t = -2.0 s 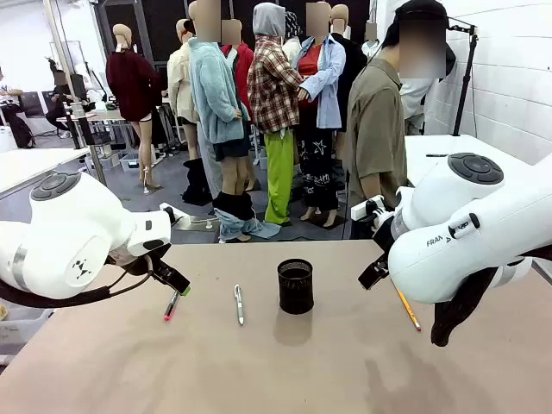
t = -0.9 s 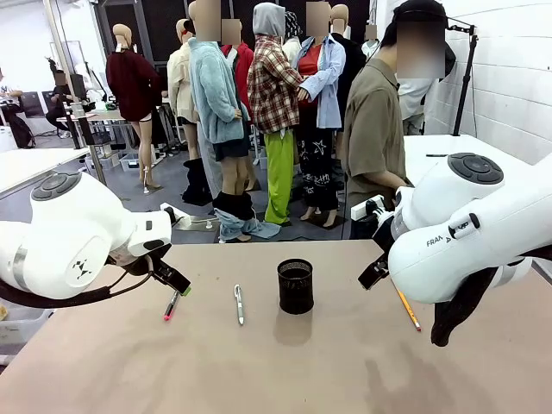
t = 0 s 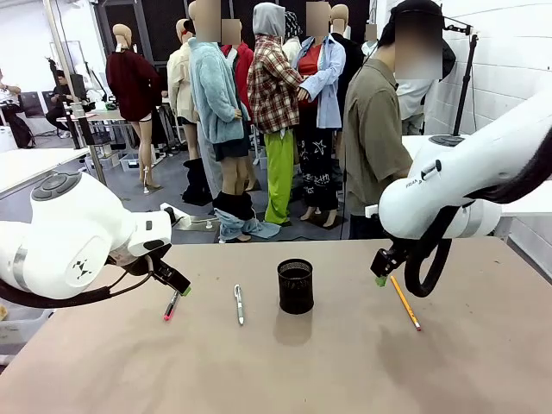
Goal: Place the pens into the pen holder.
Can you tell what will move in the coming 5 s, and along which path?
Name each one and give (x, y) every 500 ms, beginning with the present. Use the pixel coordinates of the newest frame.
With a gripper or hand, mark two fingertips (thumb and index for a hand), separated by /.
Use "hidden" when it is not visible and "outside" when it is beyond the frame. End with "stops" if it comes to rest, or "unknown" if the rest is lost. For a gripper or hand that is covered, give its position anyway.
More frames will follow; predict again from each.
long yellow pencil: (405, 303) (405, 303) (405, 303) (405, 303) (404, 304) (383, 276) (337, 246) (290, 230) (274, 237) (276, 248) (280, 259)
hand on the left: outside outside (450, 154)/(458, 149) (427, 144)/(431, 149) (420, 142)/(423, 147) outside outside outside outside outside (442, 153)/(442, 158)
hand on the right: outside outside (409, 154)/(414, 156) (405, 143)/(411, 145) outside outside outside outside outside outside outside
robot's right gripper: (408, 272)/(379, 283) (416, 287)/(387, 296) (415, 297)/(388, 306) (410, 299)/(398, 303) (401, 303)/(399, 304) (380, 276)/(379, 277) (331, 243)/(330, 245) (285, 228)/(285, 229) (271, 238)/(271, 239) (272, 251)/(272, 252) (277, 256)/(278, 261)

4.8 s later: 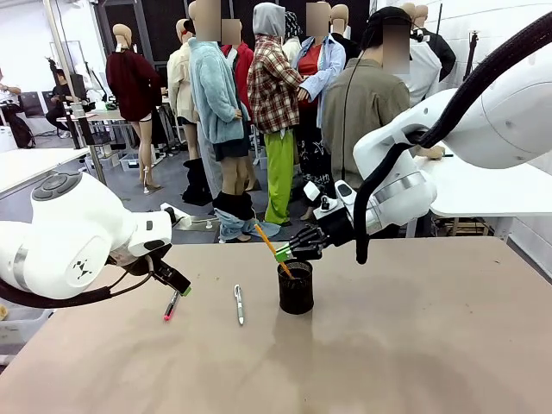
long yellow pencil: (278, 255) (284, 265) (287, 268) stops
pink and black pen: (172, 304) (172, 304) (172, 304) (172, 304) (172, 304) (172, 304) (172, 304) (172, 304) (172, 304) (174, 303) (190, 289)
short yellow pencil: hidden hidden hidden hidden hidden (352, 175) (336, 192) (323, 205) (310, 211) stops
blue-capped pen: hidden hidden hidden hidden hidden (349, 172) (335, 189) (323, 200) (310, 207) (307, 210) (314, 214)
white marker: hidden hidden hidden hidden hidden (348, 172) (335, 189) (325, 202) (312, 209) (309, 211) (316, 215)
hand on the left: (442, 153)/(442, 158) outside (409, 146)/(411, 151) (385, 156)/(385, 161) (361, 166)/(359, 171) (335, 177)/(332, 182) (317, 188)/(314, 193) (307, 197)/(302, 202) (295, 205)/(291, 210) (293, 209)/(290, 214) (301, 207)/(300, 214)
hand on the right: outside outside outside outside outside (350, 171)/(351, 178) (336, 188)/(338, 195) (324, 201)/(326, 208) (311, 207)/(312, 215) (308, 210)/(309, 217) (314, 213)/(316, 221)
robot's left gripper: (186, 291)/(160, 275) (186, 291)/(160, 275) (186, 291)/(160, 275) (186, 291)/(160, 275) (186, 291)/(160, 275) (178, 295)/(151, 280) (181, 288)/(154, 278) (188, 298)/(160, 290) (186, 306)/(162, 301) (177, 306)/(166, 304) (176, 303)/(172, 302)
robot's right gripper: (275, 257)/(276, 258) (287, 248)/(288, 259) (377, 236)/(367, 249) (447, 268)/(427, 279) (437, 261)/(418, 273) stops

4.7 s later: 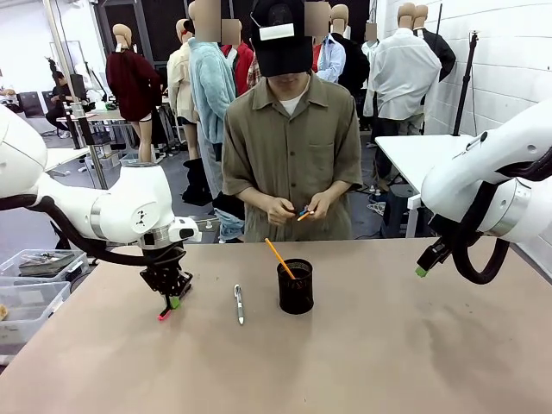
pink and black pen: (174, 303) (201, 280) (227, 257) (210, 250) (162, 253) (115, 256) (147, 244) (212, 221) (263, 214) (282, 225) (305, 239)
short yellow pencil: (310, 212) (313, 210) (315, 208) (313, 220) (309, 243) (305, 265) (305, 276) stops
blue-capped pen: (309, 210) (318, 216) (327, 223) (324, 238) (312, 258) (301, 277) (296, 286) stops
white marker: (310, 210) (320, 217) (329, 224) (326, 238) (314, 256) (302, 275) (295, 282) stops
hand on the left: (294, 209)/(293, 215) (305, 207)/(304, 213) (316, 204)/(316, 212) (318, 213)/(315, 221) (312, 228)/(306, 237) (306, 243)/(298, 253) (289, 210)/(286, 217) (266, 237)/(261, 245) (254, 241)/(248, 249) outside outside
hand on the right: (309, 210)/(310, 217) (317, 216)/(319, 224) (325, 222)/(328, 231) outside outside outside outside outside outside outside outside
robot's left gripper: (175, 305)/(169, 304) (182, 292)/(179, 291) (213, 264)/(210, 262) (239, 252)/(238, 250) (167, 274)/(166, 271) (105, 272)/(104, 269) (145, 251)/(144, 248) (218, 219)/(218, 216) (271, 226)/(271, 222) (286, 236)/(286, 233) (307, 249)/(307, 245)

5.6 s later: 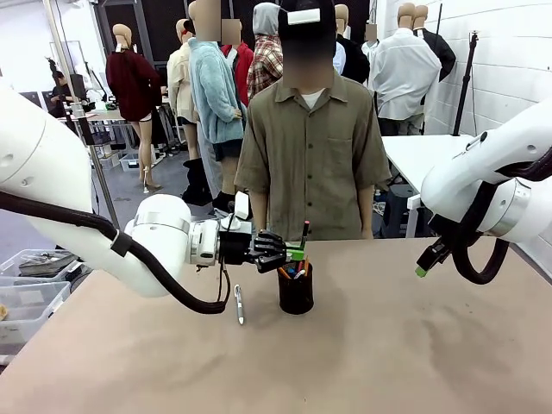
pink and black pen: (302, 248) (300, 261) (297, 277) (296, 287) stops
robot's left gripper: (303, 255)/(303, 252) (304, 256)/(303, 252) (303, 260)/(300, 246) (287, 239)/(282, 222) (228, 217)/(218, 202) (178, 277)/(164, 265) (188, 241)/(168, 233) (221, 259)/(199, 254) (231, 269)/(208, 266) (249, 290)/(225, 290) (245, 296)/(221, 298)

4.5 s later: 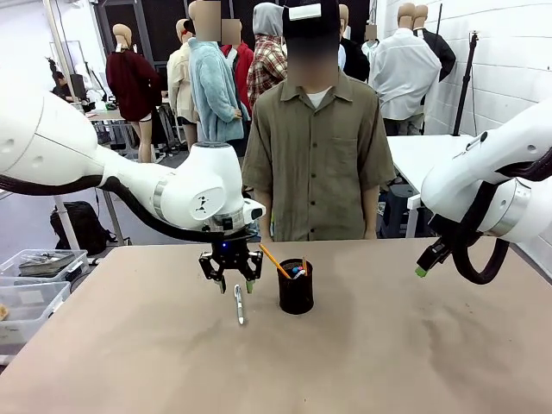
white and grey click pen: (239, 304) (239, 304) (238, 304) (237, 304) (236, 300) (233, 290) (227, 264) (221, 239) (215, 213) (214, 208) (216, 227)
robot's left gripper: (249, 290)/(225, 290) (245, 296)/(221, 298) (249, 303)/(225, 304) (244, 304)/(227, 305) (238, 304)/(234, 304) (236, 288)/(231, 288) (235, 254)/(231, 254) (228, 226)/(224, 226) (217, 208)/(213, 208) (217, 208)/(213, 208) (220, 227)/(216, 227)

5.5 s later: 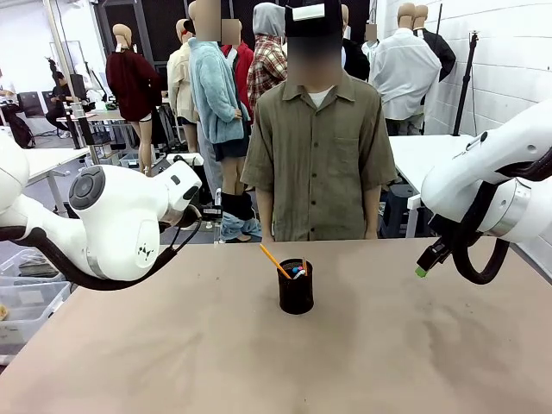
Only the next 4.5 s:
white and grey click pen: (217, 218) (248, 198) (272, 206) (283, 208) (286, 207) (286, 208) (280, 218) (298, 225) (309, 232) (308, 237)
robot's left gripper: (223, 216)/(219, 216) (250, 198)/(246, 197) (277, 200)/(273, 198) (289, 210)/(286, 208) (289, 210)/(286, 207) (290, 210)/(287, 207) (286, 216)/(283, 213) (302, 229)/(299, 226) (319, 250)/(316, 247) (313, 245)/(311, 242)

